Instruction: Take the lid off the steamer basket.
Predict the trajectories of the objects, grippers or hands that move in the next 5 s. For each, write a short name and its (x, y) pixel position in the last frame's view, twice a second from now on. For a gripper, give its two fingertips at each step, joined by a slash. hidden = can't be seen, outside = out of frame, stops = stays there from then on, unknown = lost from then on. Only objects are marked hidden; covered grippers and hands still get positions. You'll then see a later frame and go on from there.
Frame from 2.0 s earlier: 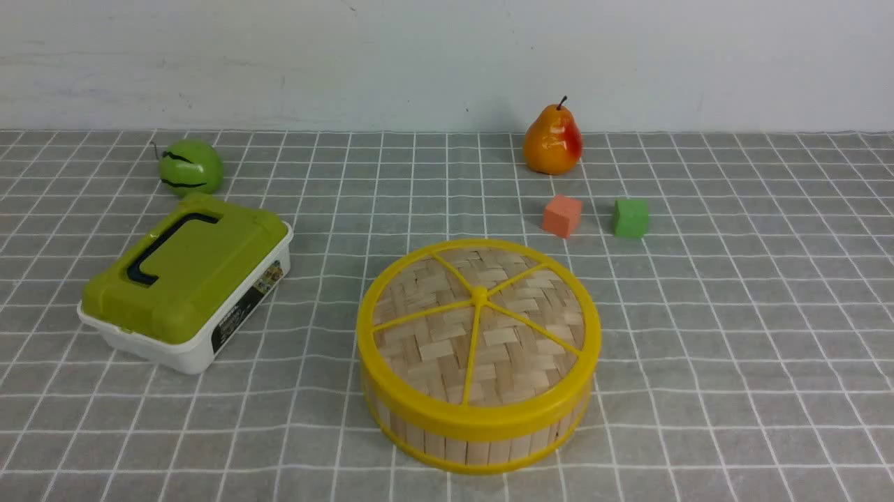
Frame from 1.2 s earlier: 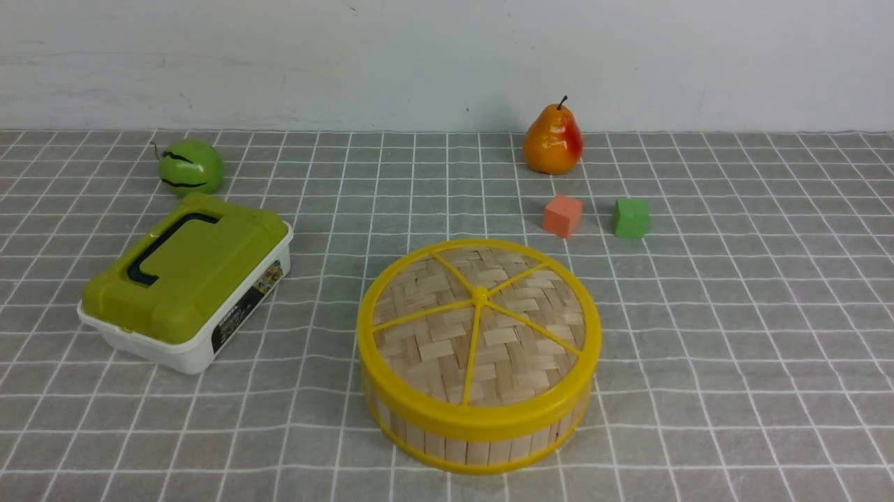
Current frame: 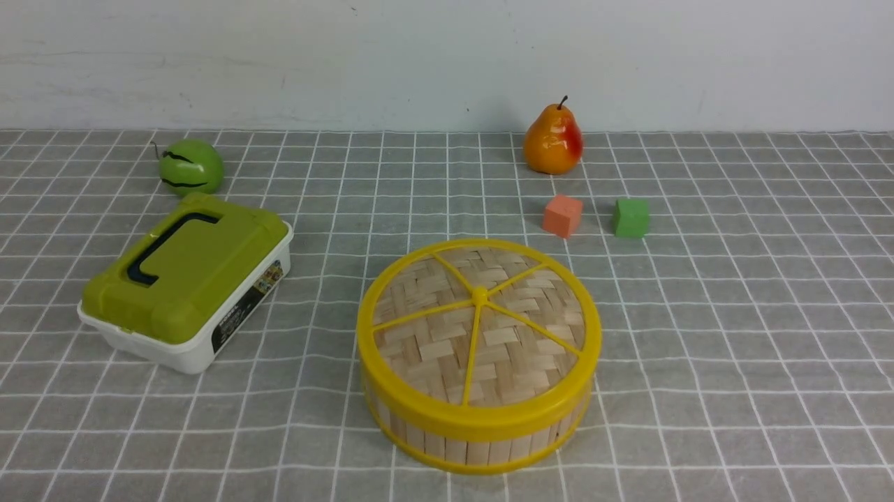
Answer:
woven bamboo steamer lid with yellow rim: (479, 332) (479, 332) (479, 332) (479, 332) (479, 332) (479, 332) (479, 332) (479, 332) (570, 258) (740, 119) (740, 286)
robot's right gripper: outside outside outside outside (620, 240)/(623, 237) (458, 300)/(492, 270) (465, 295)/(495, 274) (465, 304)/(490, 288) (478, 259)/(486, 253) (742, 85)/(754, 78) (766, 313)/(777, 311)

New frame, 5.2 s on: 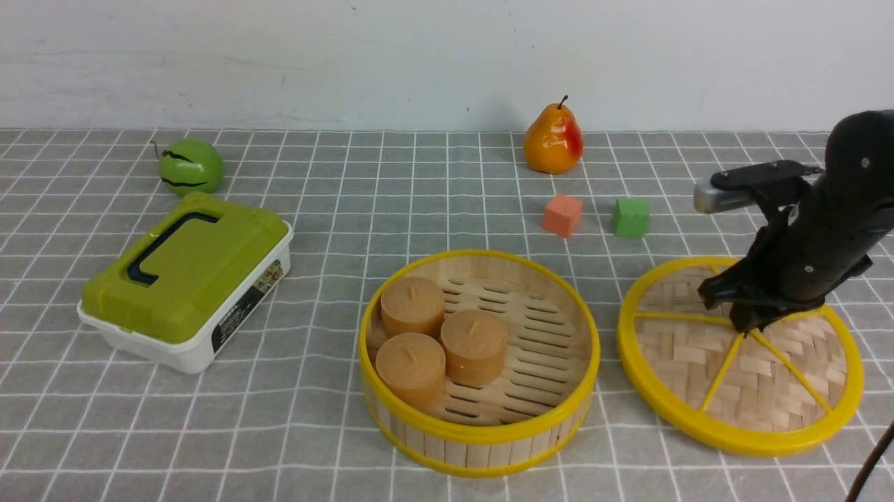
robot's right gripper: (739, 320)/(750, 318) (739, 279)/(792, 267) outside outside outside outside outside outside stops

